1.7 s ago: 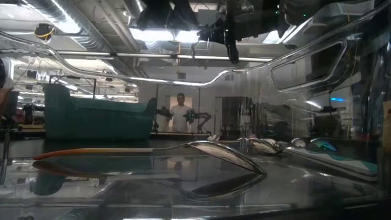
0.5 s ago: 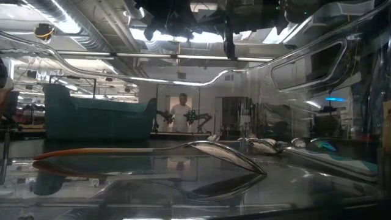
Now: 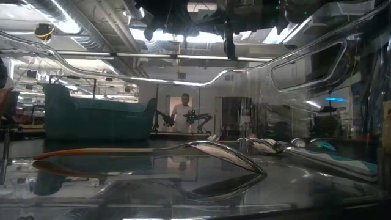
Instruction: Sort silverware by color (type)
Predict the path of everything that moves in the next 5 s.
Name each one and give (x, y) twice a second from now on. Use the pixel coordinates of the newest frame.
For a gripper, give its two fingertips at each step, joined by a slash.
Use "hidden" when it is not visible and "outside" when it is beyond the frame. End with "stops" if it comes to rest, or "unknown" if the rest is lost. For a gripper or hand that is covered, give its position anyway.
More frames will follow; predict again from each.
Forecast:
robot's left gripper: (197, 34)/(198, 34) (197, 34)/(197, 34) (197, 34)/(197, 34) (195, 33)/(195, 33) (168, 28)/(168, 28) (95, 1)/(95, 1) outside outside outside outside outside
robot's right gripper: (195, 26)/(195, 26) (195, 25)/(195, 26) (195, 22)/(196, 30) (199, 27)/(200, 34) (211, 51)/(212, 58) (215, 62)/(216, 68) (222, 71)/(223, 77) (222, 71)/(223, 77) (224, 73)/(225, 79) (222, 71)/(223, 77) (241, 85)/(242, 90)

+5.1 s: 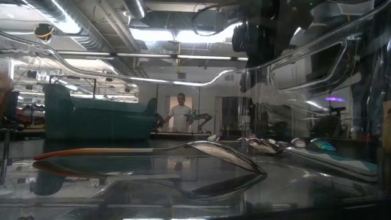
robot's left gripper: outside outside outside outside outside (99, 17)/(102, 10) (109, 30)/(112, 24) (115, 28)/(117, 23) (111, 24)/(113, 18) (103, 8)/(104, 1) (103, 6)/outside
robot's right gripper: (242, 85)/(242, 90) (242, 85)/(243, 89) (237, 84)/(239, 88) (233, 80)/(236, 84) (233, 84)/(236, 88) (232, 118)/(236, 120) (233, 139)/(238, 138) (236, 152)/(240, 151) (236, 153)/(240, 152) (229, 145)/(234, 144) (230, 145)/(234, 145)

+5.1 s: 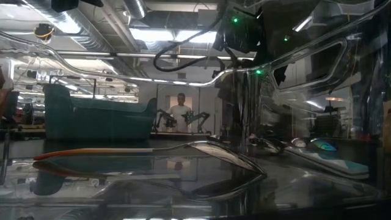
clear plastic bin: (183, 125) (183, 125) (183, 125) (183, 125) (183, 125) (183, 125) (183, 125) (185, 126) (190, 126) (194, 127) (195, 128)
orange-handled spoon: (162, 153) (162, 153) (162, 153) (162, 153) (162, 153) (162, 153) (162, 153) (166, 154) (176, 154) (186, 155) (201, 156)
orange-handled spoon: (250, 145) (253, 143) (253, 136) (247, 77) (250, 20) hidden hidden (226, 34) (218, 57) (211, 80) (179, 124)
robot's left gripper: (103, 6)/outside (103, 5)/outside (104, 6)/outside (106, 8)/(107, 1) (110, 13)/(112, 8) (115, 20)/(117, 16) (117, 26)/(119, 21) (120, 31)/(122, 28) stops
robot's right gripper: (232, 146)/(236, 145) (233, 146)/(234, 146) (232, 136)/(232, 136) (225, 85)/(225, 85) (210, 1)/(210, 1) outside outside (186, 27)/(186, 27) (164, 40)/(164, 40) (186, 77)/(186, 78) (186, 72)/(185, 87)

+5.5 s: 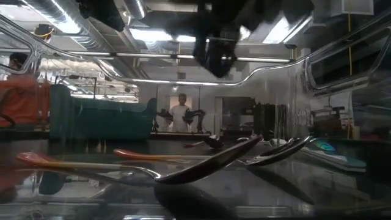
teal-handled fork: (323, 156) (323, 156) (323, 156) (323, 156) (323, 156) (323, 156) (323, 156) (323, 156) (323, 156) (316, 155) (314, 151)
robot's right gripper: (170, 4)/(168, 29) (244, 15)/(235, 28) (304, 55)/(291, 60) (341, 83)/(327, 88) (314, 102)/(302, 104) (302, 98)/(288, 97) (304, 121)/(290, 119) (301, 137)/(286, 134) (306, 153)/(290, 150) (306, 163)/(296, 161) (306, 163)/(305, 163)

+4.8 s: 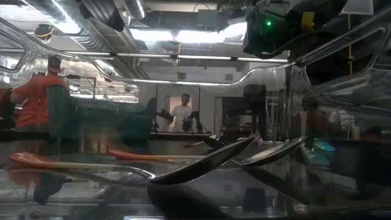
teal-handled fork: (313, 154) (315, 147) (312, 131) (286, 76) (234, 57) (208, 38) (205, 43) (208, 53) stops
robot's left gripper: (122, 30)/(123, 28) (122, 30)/(123, 28) (122, 30)/(123, 27) (122, 30)/(123, 27) (143, 16)/(145, 12) outside (187, 14)/(192, 4) (201, 41)/(205, 37) (198, 53)/(201, 51) stops
robot's right gripper: (305, 164)/(304, 164) (312, 152)/(311, 152) (307, 130)/(306, 129) (281, 100)/(281, 100) (235, 62)/(234, 62) (212, 44)/(212, 44) (210, 49)/(210, 49) (214, 62)/(214, 62) (213, 61)/(213, 61) stops

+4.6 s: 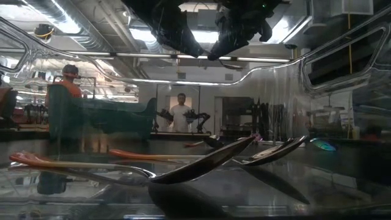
teal-handled fork: (206, 54) (209, 56) (212, 58) (214, 59) (214, 59) (214, 59) (214, 59) (209, 56) (187, 51) (141, 46) (105, 59)
robot's left gripper: (197, 55)/(199, 53) (197, 55)/(199, 54) (196, 54)/(199, 55) (195, 56)/(197, 56) (193, 58)/(194, 58) (194, 58)/(194, 58) (194, 58)/(194, 58) (194, 58)/(194, 58) (185, 45)/(185, 44) (140, 41)/(141, 41) (105, 59)/(106, 59)
robot's right gripper: (211, 59)/(211, 59) (212, 59)/(212, 59) (217, 63)/(217, 63) (220, 65)/(220, 65) (220, 65)/(220, 65) (220, 65)/(220, 65) (220, 65)/(219, 65) (222, 58)/(220, 59) (240, 33)/(239, 33) (246, 39)/(246, 39) (247, 42)/(246, 43)

